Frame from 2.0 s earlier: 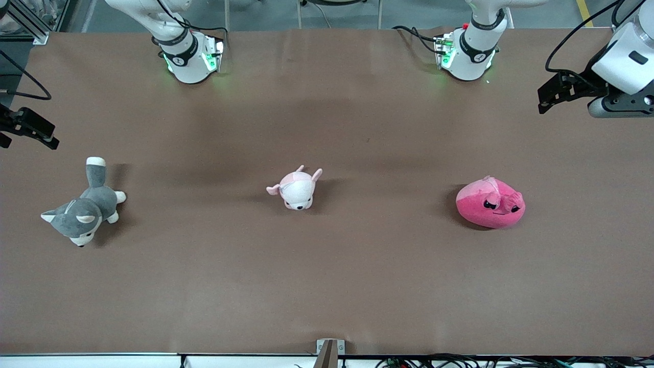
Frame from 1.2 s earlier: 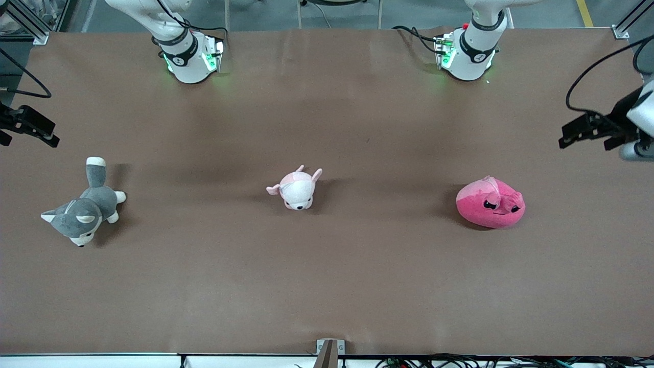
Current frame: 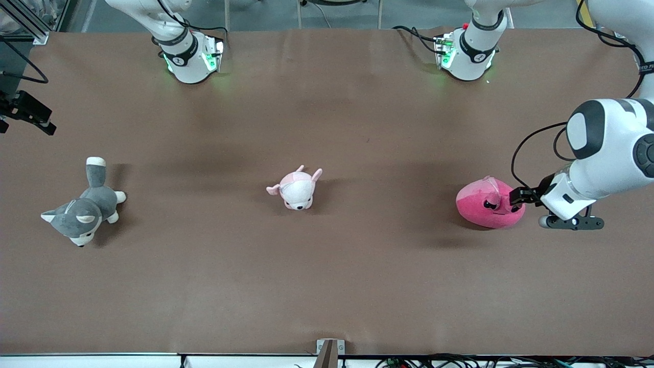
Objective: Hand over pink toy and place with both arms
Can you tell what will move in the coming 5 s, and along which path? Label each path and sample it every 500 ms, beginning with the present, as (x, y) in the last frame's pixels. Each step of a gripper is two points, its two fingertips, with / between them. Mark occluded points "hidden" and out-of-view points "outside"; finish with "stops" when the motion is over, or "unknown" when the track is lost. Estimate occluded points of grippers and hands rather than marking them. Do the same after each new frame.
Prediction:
bright pink round plush toy: (491, 202) (490, 202) (484, 202) (428, 179) (373, 156) (337, 150) (328, 151) (309, 148) (297, 144) stops
robot's left gripper: (512, 203)/(536, 204) (509, 202)/(524, 203) (500, 203)/(503, 203) (474, 184)/(477, 184) (394, 147)/(397, 147) (343, 135)/(345, 135) (326, 134)/(329, 134) (312, 131)/(315, 131) (295, 126)/(298, 126) (288, 122)/(291, 122) (288, 122)/(291, 122)
robot's right gripper: (8, 130)/(52, 132) (10, 126)/(54, 128) (13, 124)/(57, 125) (25, 114)/(67, 114) (99, 119)/(118, 114) (163, 124)/(175, 116) (210, 126)/(223, 118) (235, 132)/(249, 123) (253, 137)/(267, 130) (256, 138)/(271, 131) (257, 136)/(272, 130)

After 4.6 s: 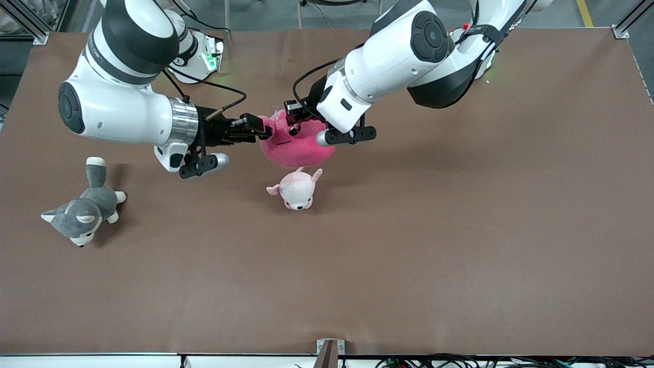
bright pink round plush toy: (297, 141) (300, 141) (302, 140) (305, 142) (293, 141) (277, 139) (230, 170) (195, 197) (180, 213) stops
robot's left gripper: (288, 122)/(291, 122) (288, 122)/(291, 122) (284, 121)/(287, 121) (286, 124)/(289, 124) (284, 125)/(291, 124) (283, 133)/(313, 128) (358, 182)/(388, 170) (444, 206)/(478, 197) (509, 208)/(547, 198) (540, 182)/(585, 178) (536, 140)/(582, 138)
robot's right gripper: (256, 138)/(271, 132) (257, 135)/(272, 129) (258, 130)/(272, 125) (265, 124)/(267, 124) (265, 124)/(267, 124) (247, 121)/(249, 121) (189, 150)/(191, 150) (164, 184)/(166, 184) (156, 200)/(158, 200) (151, 208)/(153, 208) (152, 205)/(154, 204)

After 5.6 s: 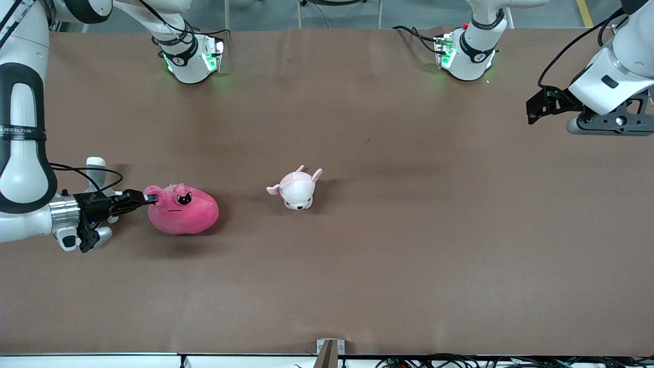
robot's left gripper: (531, 121)/(575, 123) (531, 124)/(574, 125) (532, 124)/(576, 125) (519, 123)/(563, 126) (524, 125)/(568, 127) (545, 127)/(588, 127) (546, 129)/(590, 129) (538, 128)/(582, 130) (538, 130)/(582, 131) (538, 133)/(582, 134) (544, 129)/(589, 130)
robot's right gripper: (155, 198)/(156, 198) (159, 199)/(160, 198) (132, 211)/(145, 201) (74, 198)/(103, 193) (6, 176)/(48, 176) outside/(30, 178) outside/(27, 171) outside/(33, 158) (6, 131)/(48, 133) (8, 127)/(51, 129) (9, 126)/(52, 129)

